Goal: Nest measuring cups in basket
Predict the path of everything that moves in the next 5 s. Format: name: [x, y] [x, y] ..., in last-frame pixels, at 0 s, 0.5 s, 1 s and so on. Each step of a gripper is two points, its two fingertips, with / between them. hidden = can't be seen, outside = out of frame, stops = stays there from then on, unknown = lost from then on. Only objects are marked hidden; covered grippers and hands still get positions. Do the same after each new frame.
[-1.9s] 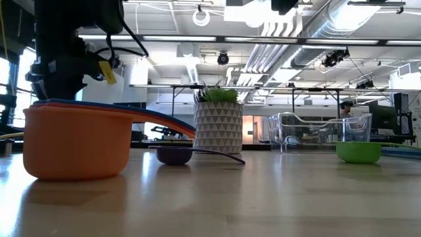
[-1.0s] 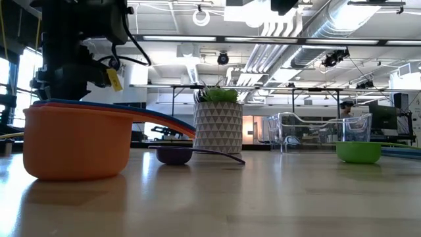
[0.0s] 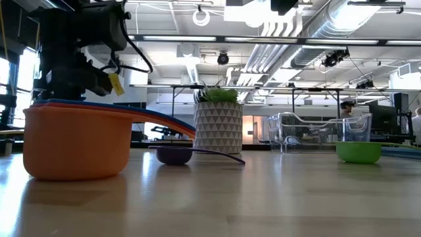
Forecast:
yellow measuring cup: [71, 143] [88, 93] [41, 26] [1, 30] hidden hidden hidden hidden hidden hidden hidden
robot's left gripper: [61, 140]/[62, 140] [101, 92]/[101, 92] [62, 43]/[62, 43] outside outside outside outside outside outside [3, 2]/outside outside
robot's right gripper: [276, 13]/[281, 16] [275, 13]/[280, 16] [267, 23]/[272, 26] [255, 36]/[257, 39] [246, 38]/[246, 40] [246, 37]/[246, 40] [243, 36]/[243, 39] [236, 26]/[237, 30] outside outside outside

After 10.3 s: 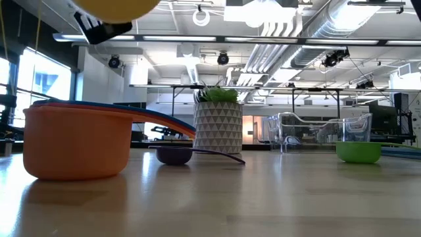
yellow measuring cup: [114, 1] [76, 45] [46, 91] [39, 128] [46, 145] [53, 162] [56, 169] stops
orange measuring cup: [84, 141] [84, 141] [84, 141] [85, 141] [88, 141] [91, 141] stops
robot's left gripper: outside [86, 50]/[86, 50] [69, 111]/[69, 111] [71, 138]/[69, 137] [76, 138]/[73, 136] [86, 140]/[72, 129] [65, 55]/[42, 26] outside outside outside outside
robot's right gripper: outside outside outside outside outside outside outside outside outside outside [102, 6]/[143, 31]

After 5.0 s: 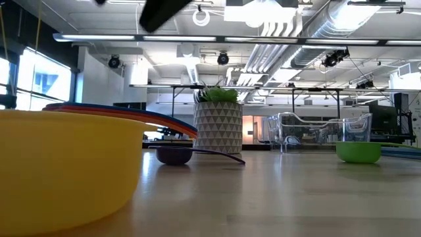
yellow measuring cup: [56, 169] [58, 169] [57, 142] [85, 91] [137, 43] [141, 45] [127, 44] [125, 52] [123, 60] [118, 65] [111, 65]
robot's right gripper: [102, 6]/[143, 31] [101, 138]/[150, 160] [129, 154]/[133, 155] [146, 83]/[146, 84] [165, 64]/[165, 64] [140, 51]/[140, 51] [112, 34]/[112, 34] [106, 43]/[106, 43] [105, 51]/[105, 51] [107, 56]/[107, 56] [101, 57]/[99, 58]

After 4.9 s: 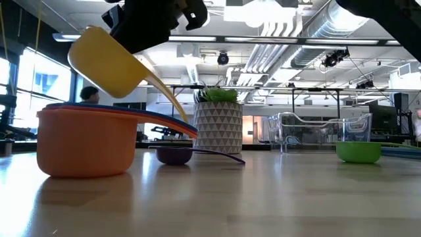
yellow measuring cup: [112, 65] [110, 65] [106, 84] [99, 122] [99, 122] [99, 122] [99, 122] [103, 121] [114, 119] [126, 118] [140, 115]
orange measuring cup: [92, 141] [92, 141] [93, 141] [93, 141] [93, 141] [93, 141] [93, 141] [98, 141] [109, 141] [120, 142] [134, 142]
red measuring cup: [95, 134] [95, 134] [95, 134] [96, 134] [96, 134] [96, 134] [96, 134] [100, 133] [111, 133] [122, 133] [136, 132]
blue measuring cup: [97, 128] [97, 128] [97, 128] [98, 128] [98, 128] [98, 128] [98, 128] [102, 127] [113, 126] [124, 125] [139, 123]
robot's left gripper: outside outside outside outside outside [23, 69]/[18, 62] [26, 106]/[19, 100] [55, 140]/[50, 138] [78, 161]/[75, 158] [106, 153]/[105, 150] [130, 161]/[128, 157]
robot's right gripper: [103, 59]/[101, 60] [99, 57]/[98, 57] [99, 56]/[97, 56] [105, 60]/[103, 61] [128, 71]/[130, 75] [164, 46]/[170, 51] [182, 16]/[190, 22] [185, 11]/[193, 17] [185, 9]/[194, 15] [185, 9]/[194, 15] [194, 11]/[202, 17]

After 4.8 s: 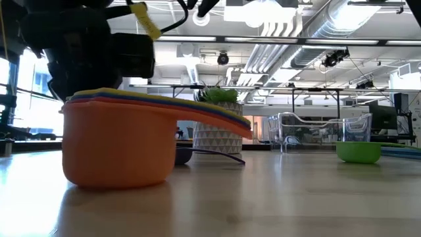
yellow measuring cup: [132, 117] [152, 112] [156, 111] stops
orange measuring cup: [126, 142] [144, 143] [148, 143] stops
red measuring cup: [129, 132] [148, 131] [151, 131] stops
blue measuring cup: [131, 124] [150, 122] [154, 121] stops
green measuring cup: [362, 151] [362, 151] [362, 151] [362, 151] [362, 151] [363, 151] [363, 151] [359, 149] [327, 114] [258, 32] [203, 11]
robot's left gripper: [122, 154]/[121, 150] [136, 150]/[133, 146] [126, 87]/[122, 80] [130, 29]/[129, 19] [135, 27]/[136, 19] [140, 33]/[142, 26] [142, 36]/[144, 29] [141, 37]/[143, 30] [128, 43]/[130, 36] [117, 47]/[117, 40] [100, 57]/[100, 52]
robot's right gripper: [191, 10]/[199, 17] [202, 12]/[210, 18] [239, 13]/[246, 16] [297, 51]/[302, 51] [343, 90]/[348, 90] [348, 128]/[356, 127] [333, 146]/[342, 145] [341, 151]/[343, 151] [309, 109]/[310, 109] [240, 8]/[240, 9] outside

